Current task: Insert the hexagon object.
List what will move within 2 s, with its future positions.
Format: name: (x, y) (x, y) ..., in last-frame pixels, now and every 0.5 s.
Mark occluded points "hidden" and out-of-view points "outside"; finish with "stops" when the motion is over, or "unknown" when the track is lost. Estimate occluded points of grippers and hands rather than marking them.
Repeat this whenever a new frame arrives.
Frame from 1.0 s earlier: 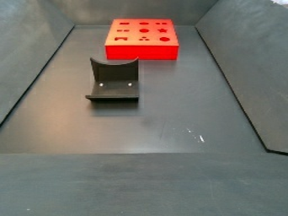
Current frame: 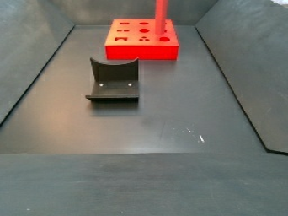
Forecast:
red hexagonal peg: (161, 14) (164, 18) (169, 18) (172, 20) (174, 22)
red block with shaped holes: (142, 39) (142, 39) (143, 39) (146, 39) (148, 40)

